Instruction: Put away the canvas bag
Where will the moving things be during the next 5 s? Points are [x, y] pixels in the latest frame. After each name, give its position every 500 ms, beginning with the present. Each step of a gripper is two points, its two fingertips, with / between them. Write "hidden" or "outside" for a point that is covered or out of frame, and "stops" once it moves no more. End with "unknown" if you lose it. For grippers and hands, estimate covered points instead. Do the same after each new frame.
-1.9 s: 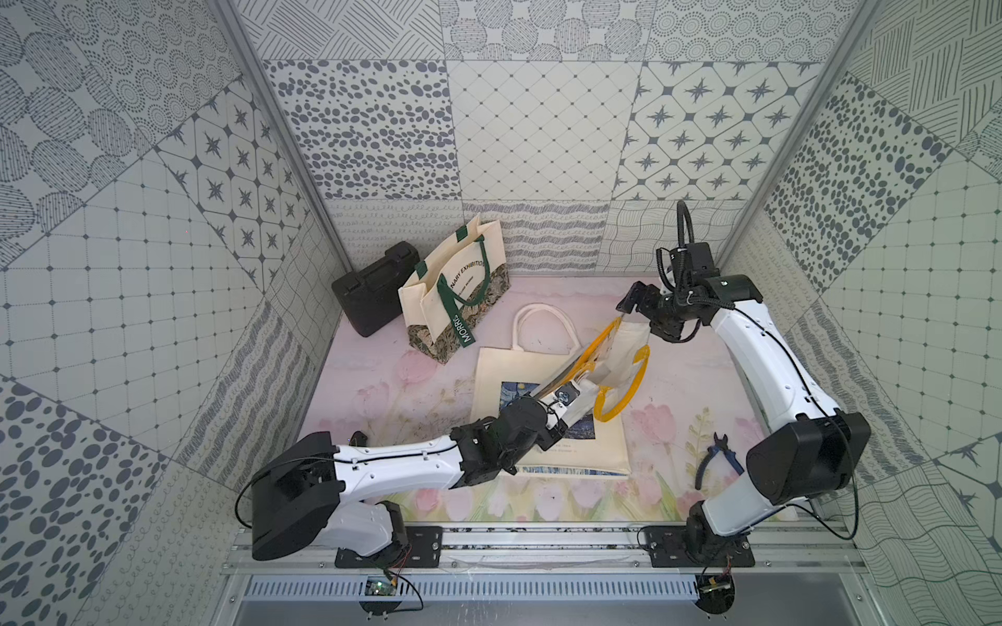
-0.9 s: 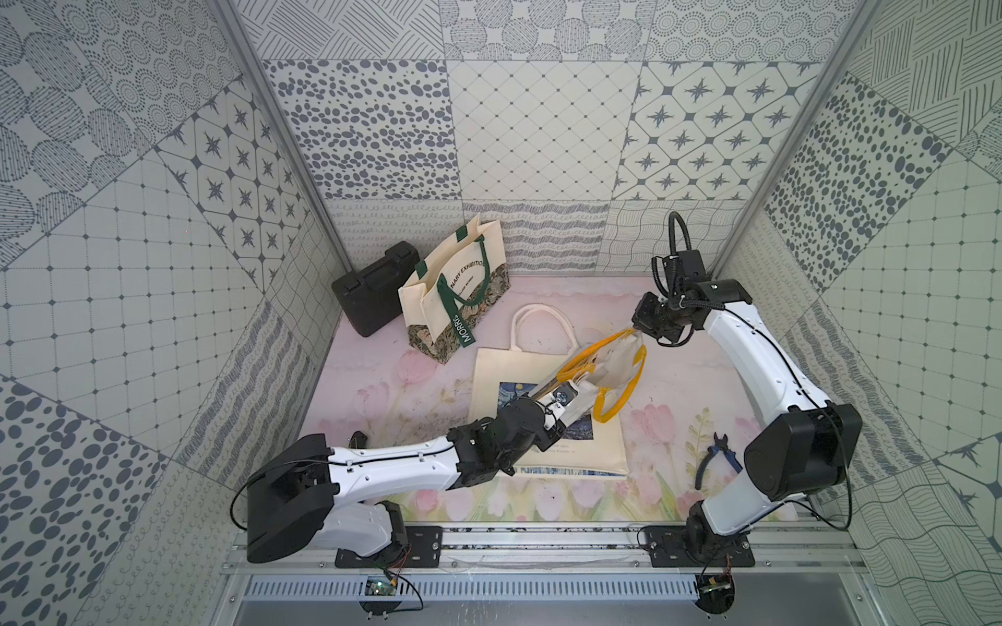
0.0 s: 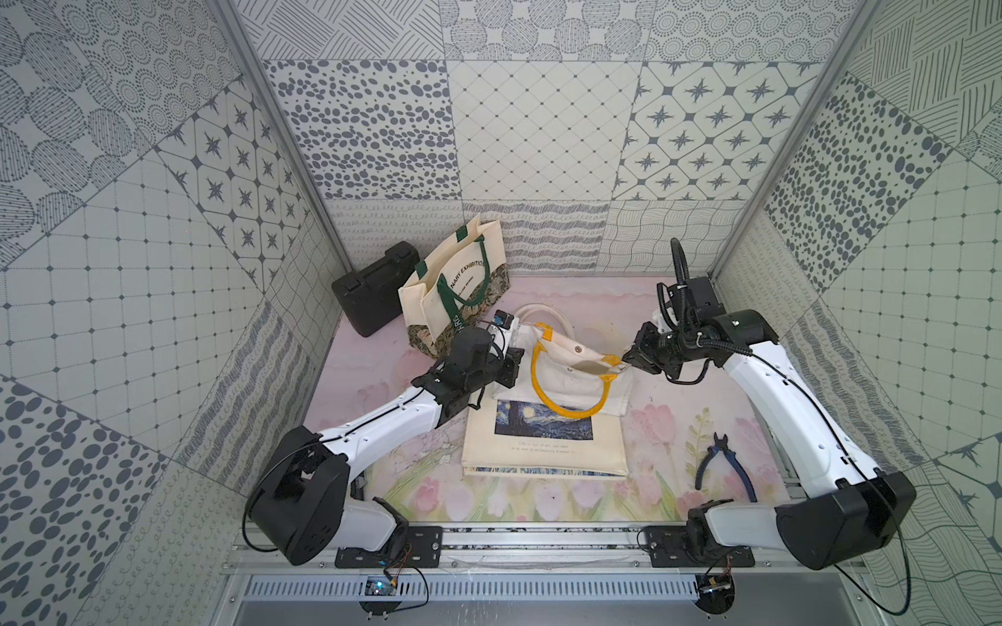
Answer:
robot's left gripper: [521, 350]/[522, 351] [509, 353]/[515, 355] [499, 347]/[519, 353] [502, 331]/[523, 341] [567, 341]/[584, 358] [607, 381]/[608, 382] [580, 355]/[580, 355] [567, 343]/[567, 343] [561, 340]/[566, 344] [572, 297]/[586, 317] [554, 318]/[557, 347]
robot's right gripper: [624, 359]/[625, 360] [629, 339]/[644, 348] [628, 340]/[642, 338] [628, 312]/[639, 308] [631, 302]/[641, 301] [620, 273]/[621, 277] [605, 307]/[606, 309] [601, 321]/[601, 322] [615, 334]/[627, 333] [629, 335]/[642, 333] [625, 335]/[637, 335]

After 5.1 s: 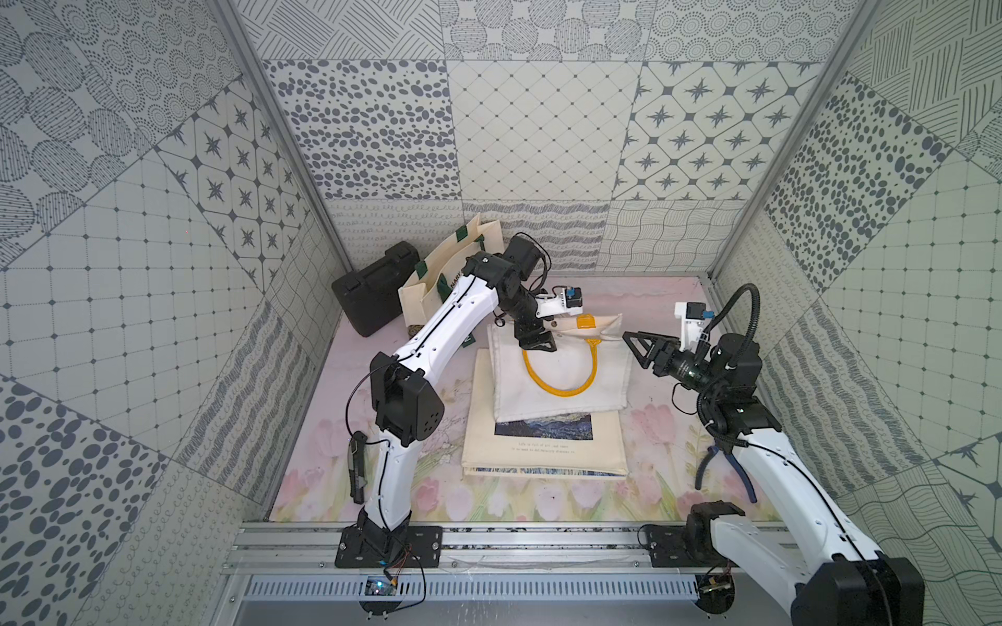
canvas bag with yellow handles: [559, 366] [559, 366] [559, 367] [561, 370] [561, 374] [552, 386] [541, 382] [531, 381] [526, 384] [526, 384] [534, 388]
robot's left gripper: [554, 321]/[556, 350] [555, 313]/[555, 345] [560, 314]/[559, 344] [577, 336]/[577, 346] [574, 360]/[573, 369] [559, 368]/[559, 369] [545, 366]/[545, 367] [543, 361]/[542, 362] stops
robot's right gripper: [625, 335]/[636, 335] [621, 338]/[632, 338] [620, 340]/[631, 341] [620, 340]/[631, 341] [619, 340]/[630, 341] [624, 324]/[634, 322] [602, 338]/[605, 332] [586, 368]/[588, 361] [578, 405]/[586, 389] [563, 399]/[576, 382] [572, 385]/[573, 383]

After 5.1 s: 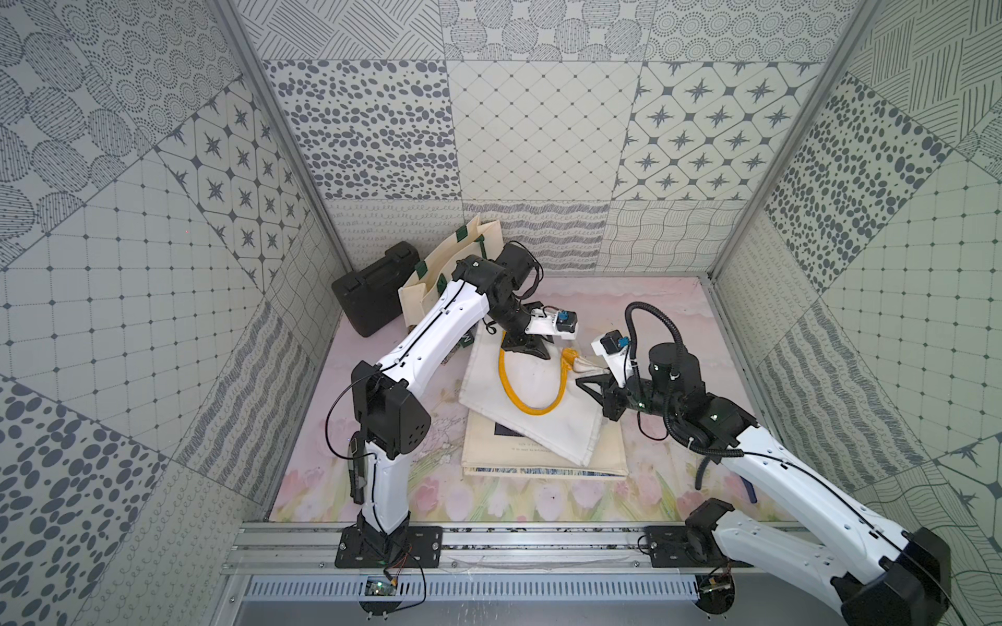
canvas bag with yellow handles: [535, 390] [571, 359] [592, 343] [594, 346] [593, 342] [589, 341] [603, 333] [598, 326] [596, 315] [600, 309] [602, 320]
robot's left gripper: [552, 346]/[549, 358] [547, 317]/[559, 343] [567, 338]/[585, 365] [564, 341]/[588, 362] [552, 355]/[582, 380] [578, 349]/[614, 382] [587, 341]/[627, 361] [589, 355]/[593, 357] [578, 360]/[601, 373] [586, 372]/[587, 373] [562, 361]/[603, 391]
robot's right gripper: [576, 381]/[578, 379] [602, 347]/[604, 347] [604, 333]/[607, 334] [612, 334]/[615, 335] [606, 328]/[608, 330] [594, 330]/[596, 332] [608, 321]/[610, 323] [611, 319]/[613, 321] [618, 309]/[620, 311] [621, 306]/[623, 308] [626, 315]/[628, 317]

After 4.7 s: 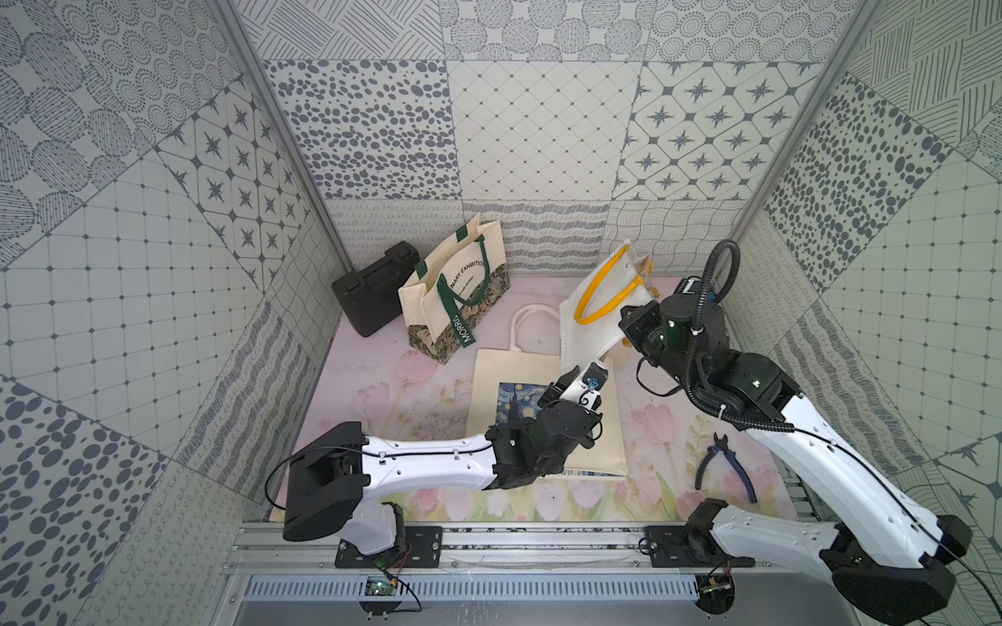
canvas bag with yellow handles: [603, 310] [601, 326] [592, 302] [592, 321] [583, 341] [576, 341] [575, 346] [574, 390] [573, 404] stops
cream tote with Starry Night print: [545, 410] [545, 410] [545, 410] [545, 410] [545, 410] [545, 410] [545, 410] [547, 412] [560, 418] [572, 423] [575, 424]
robot's left gripper: [577, 367]/[594, 377] [565, 363]/[604, 396] [573, 370]/[585, 380] [571, 382]/[573, 384] [584, 382]/[585, 383] [563, 351]/[564, 350] [554, 352]/[554, 350] [524, 384]/[525, 383] [487, 397]/[494, 391] stops
robot's right gripper: [624, 308]/[625, 310] [623, 319]/[625, 321] [625, 316]/[627, 318] [608, 313]/[610, 314] [571, 313]/[573, 313] [539, 302]/[541, 302] [531, 322]/[533, 322] [520, 355]/[523, 356] [526, 368]/[540, 372] [571, 367]/[584, 376] [595, 398]/[608, 409]

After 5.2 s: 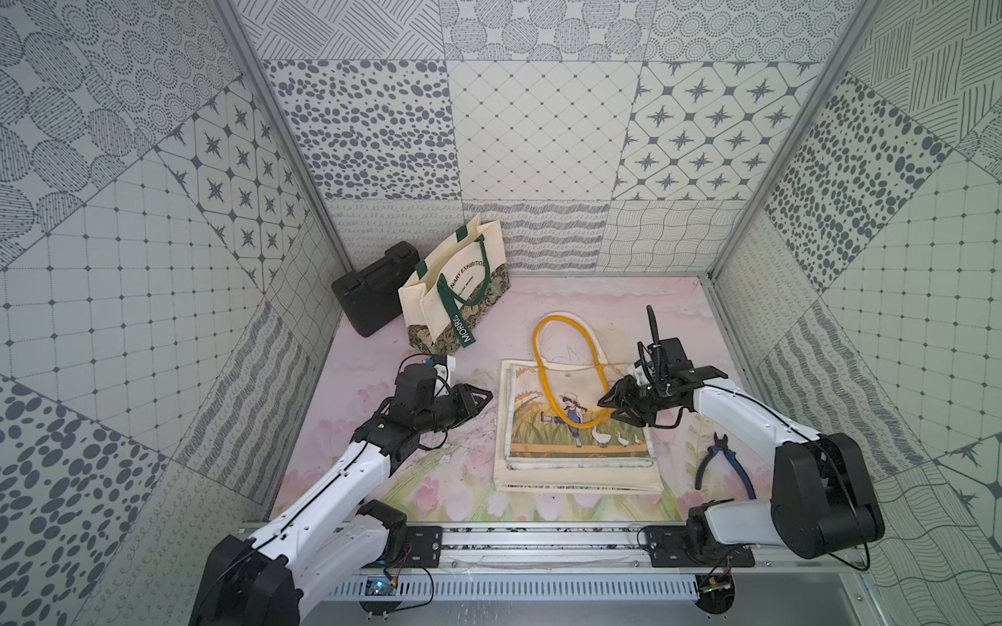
canvas bag with yellow handles: [575, 410] [575, 410] [575, 410] [575, 410] [575, 410] [574, 410] [568, 408] [559, 408] [549, 407] [545, 406] [540, 405]
cream tote with Starry Night print: [575, 424] [575, 424] [575, 424] [575, 424] [575, 424] [574, 424] [567, 422] [557, 419] [546, 416] [541, 417] [535, 418]
robot's left gripper: [483, 400]/[491, 395] [485, 400]/[492, 395] [485, 398]/[494, 393] [501, 402]/[510, 398] [502, 414]/[512, 410] [507, 414]/[517, 410] [499, 408]/[509, 404] [482, 397]/[494, 393] [473, 395]/[485, 392] [471, 401]/[483, 397] [460, 421]/[471, 417]
robot's right gripper: [599, 404]/[611, 415] [592, 394]/[602, 406] [594, 321]/[601, 333] [623, 375]/[640, 386] [634, 420]/[654, 431] [629, 416]/[648, 428] [614, 413]/[633, 424] [603, 407]/[621, 416] [600, 412]/[618, 422] [592, 414]/[608, 425] [591, 416]/[606, 427]

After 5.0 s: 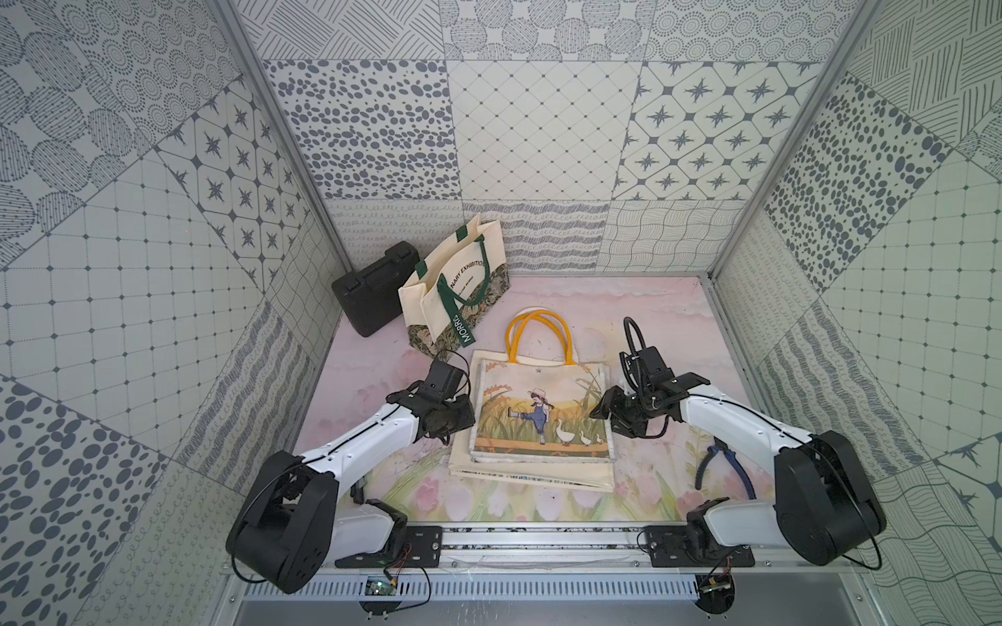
robot's left gripper: [460, 421]/[471, 417] [442, 433]/[442, 432] [442, 443]/[442, 443] [446, 442]/[446, 442] [450, 447]/[450, 446] [452, 448]/[452, 448] [452, 449]/[452, 448] [453, 449]/[453, 448] [453, 440]/[454, 439] [479, 414]/[479, 414] [534, 425]/[535, 425]
robot's right gripper: [591, 416]/[606, 427] [590, 416]/[605, 428] [589, 417]/[604, 428] [586, 420]/[601, 431] [580, 428]/[595, 439] [579, 431]/[588, 440] [580, 430]/[583, 433] [576, 427]/[578, 432] [598, 417]/[610, 429] [579, 424]/[579, 424] [539, 432]/[539, 432]

